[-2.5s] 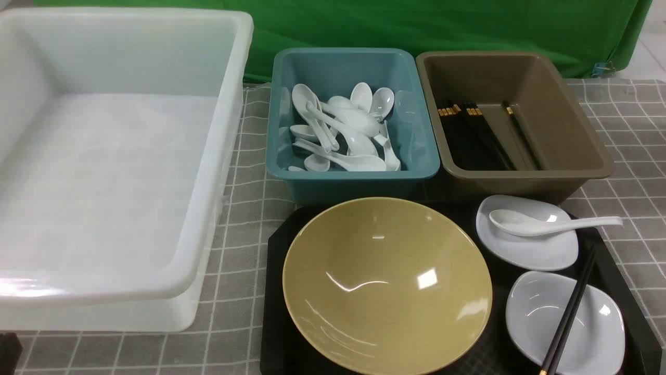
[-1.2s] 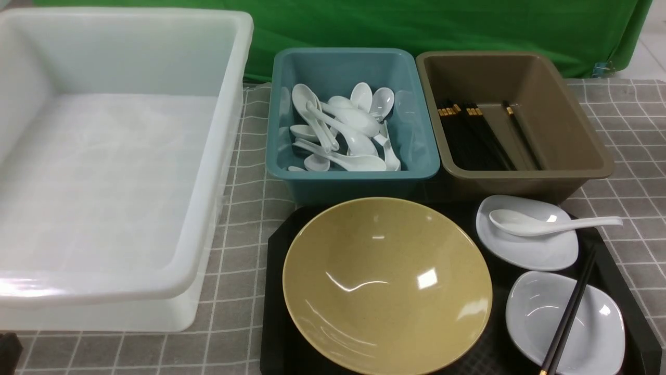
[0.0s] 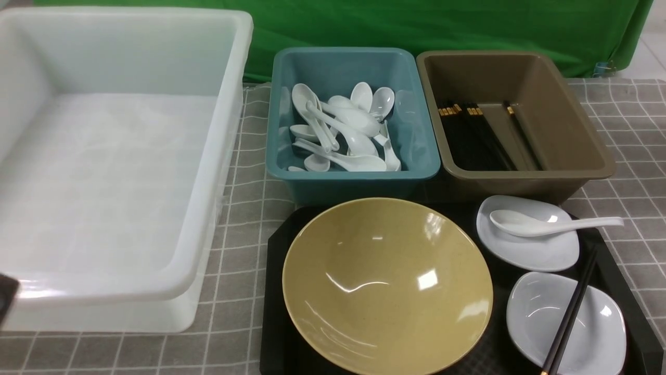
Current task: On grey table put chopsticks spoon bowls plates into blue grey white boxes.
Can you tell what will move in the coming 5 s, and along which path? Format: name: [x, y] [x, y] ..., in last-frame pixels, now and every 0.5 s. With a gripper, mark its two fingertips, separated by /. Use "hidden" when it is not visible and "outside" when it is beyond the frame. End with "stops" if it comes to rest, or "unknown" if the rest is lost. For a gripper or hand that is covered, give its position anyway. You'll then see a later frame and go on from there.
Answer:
large yellow bowl: [387, 285] [387, 285] [387, 285] [387, 285] [394, 283] [412, 278] [104, 44] [35, 162] [27, 179] [21, 193] [21, 193]
robot's left gripper: [20, 271]/[20, 270] [138, 211]/[140, 210] [305, 168]/[319, 171] [304, 185]/[336, 196] [314, 192]/[344, 204] [349, 195]/[351, 195] outside outside outside outside [6, 63]/[7, 63]
robot's right gripper: outside outside outside outside outside outside outside outside outside outside [577, 293]/[621, 296]

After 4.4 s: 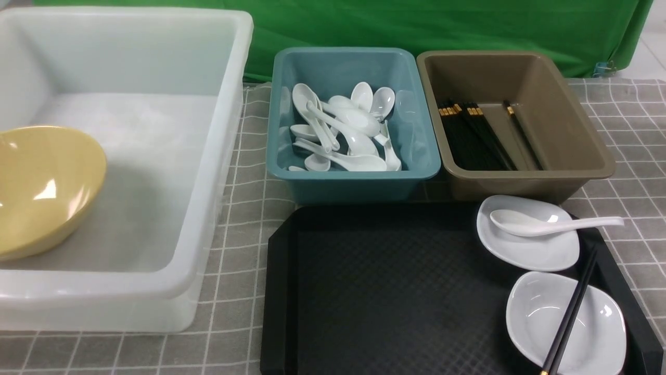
pair of black chopsticks: [569, 315] [569, 315] [570, 316] [595, 296] [611, 161] [540, 72] [496, 123] [489, 138] stops
white soup spoon: [547, 223] [547, 223] [547, 223] [508, 235] [468, 248] [468, 248] [468, 248] [469, 248] [475, 249] [495, 211] [383, 133]
small white dish: [528, 232] [528, 232] [528, 232] [493, 234] [459, 236] [459, 236] [459, 236] [458, 237] [455, 237] [441, 241] [441, 241]
robot's left gripper: outside outside [145, 67]/[146, 67] [151, 68]/[153, 68] [151, 69]/[152, 68] [151, 69]/[153, 68] [151, 69]/[153, 68] [156, 60]/[158, 60] [157, 58]/[162, 57] [157, 58]/[163, 56] [166, 55]/[174, 52]
robot's right gripper: outside [594, 293]/[635, 294] [534, 292]/[577, 304] [564, 305]/[571, 307] [575, 149]/[582, 150] [493, 16]/[498, 16] [478, 88]/[503, 87] [563, 136]/[565, 136] [476, 266]/[501, 250] [496, 220]/[499, 218] [380, 54]/[383, 53]

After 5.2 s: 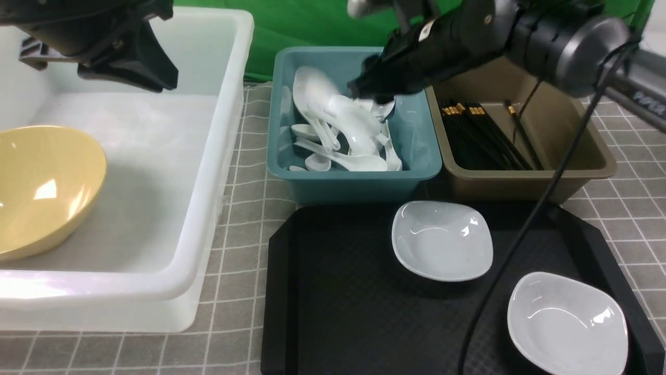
white soup spoon: [338, 102] [341, 118] stops
small white dish: [441, 241] [441, 241] [443, 242] [444, 244] [331, 208] [142, 147] [150, 157] [158, 168] [167, 177] [177, 184] [166, 192]
robot's left gripper: [168, 61]/[177, 58] [310, 139]/[330, 136] [386, 206]/[409, 205] [404, 220]/[422, 215] [364, 119]/[365, 118] [97, 123]/[98, 123] [111, 132]/[117, 130] [111, 147]/[112, 147] [150, 149]/[151, 148] [150, 165]/[156, 163] [126, 132]/[165, 123]
robot's right gripper: [337, 84]/[355, 78] [494, 29]/[495, 29] [634, 195]/[635, 194] [661, 233]/[663, 232] [661, 234]/[663, 232] [657, 219]/[661, 217] stops

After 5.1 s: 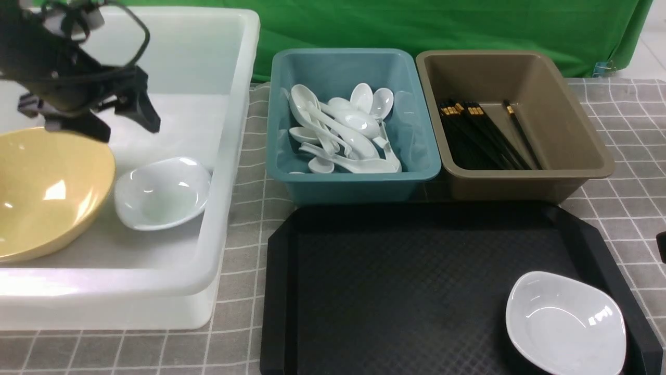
small white dish: [566, 324] [566, 324] [566, 324] [570, 326] [576, 329] [453, 161] [221, 53] [132, 80] [148, 122] [164, 164] [163, 185]
robot's left gripper: [121, 115]/[162, 106] [180, 69]/[183, 68] [414, 196]/[425, 196] [507, 259]/[543, 264] [538, 270]/[550, 271] [487, 135]/[489, 135] outside [101, 59]/[102, 60] [157, 89]/[158, 90] [166, 114]/[167, 115] [144, 110]/[160, 121]
robot's right gripper: [655, 223]/[663, 218] outside outside outside outside outside outside outside outside outside outside

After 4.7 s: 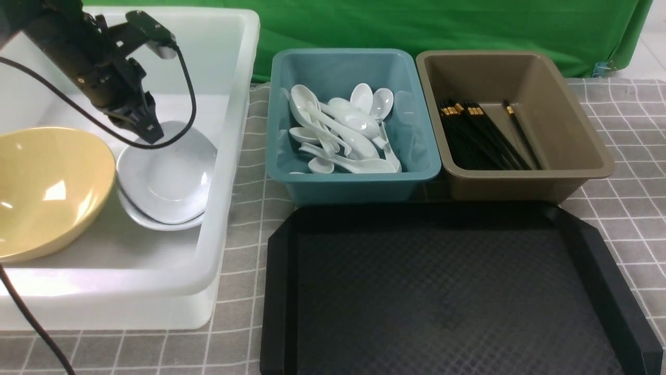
small white dish: [168, 172] [159, 194] stops
robot's left gripper: [164, 115]/[166, 117] [133, 99]/[159, 115] [128, 11]/[130, 11] [107, 116]/[107, 116] [93, 137]/[93, 137] [89, 127]/[89, 127] [90, 139]/[90, 139] [42, 177]/[42, 177] outside [11, 271]/[11, 271] [26, 316]/[26, 316]

